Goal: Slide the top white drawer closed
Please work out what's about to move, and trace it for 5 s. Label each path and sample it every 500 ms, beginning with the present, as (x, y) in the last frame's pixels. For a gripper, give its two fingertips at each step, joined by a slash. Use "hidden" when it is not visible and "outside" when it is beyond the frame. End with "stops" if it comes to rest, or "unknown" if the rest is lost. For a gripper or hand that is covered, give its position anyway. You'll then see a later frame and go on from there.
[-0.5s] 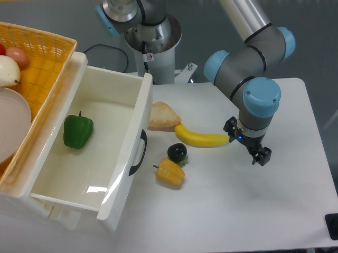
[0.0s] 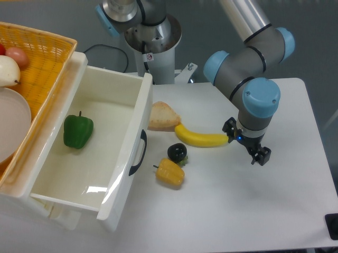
gripper: (252, 162)/(230, 142) (241, 159)/(218, 142) (214, 165)/(189, 153) (189, 169)/(175, 164) (171, 165)/(171, 165) (162, 163)/(162, 163) (151, 159)/(151, 159) (147, 156)/(147, 156) (144, 155)/(144, 155) (141, 152)/(141, 152) (138, 150)/(138, 150)

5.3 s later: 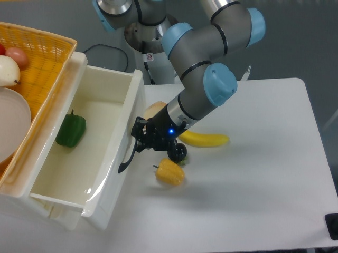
top white drawer: (82, 142) (75, 141) (66, 139) (58, 137) (50, 135) (42, 133) (35, 131) stops
green bell pepper: (71, 130) (65, 129) (57, 127) (52, 125) hidden hidden hidden hidden hidden hidden hidden
gripper: (135, 150)/(135, 150) (129, 149)/(129, 149) (118, 147)/(118, 147) (112, 145)/(112, 145) (103, 141)/(103, 141) (94, 138)/(94, 138) (86, 136)/(86, 136) (91, 138)/(90, 137) (149, 151)/(136, 144) (235, 149)/(204, 140) (284, 147)/(254, 133)

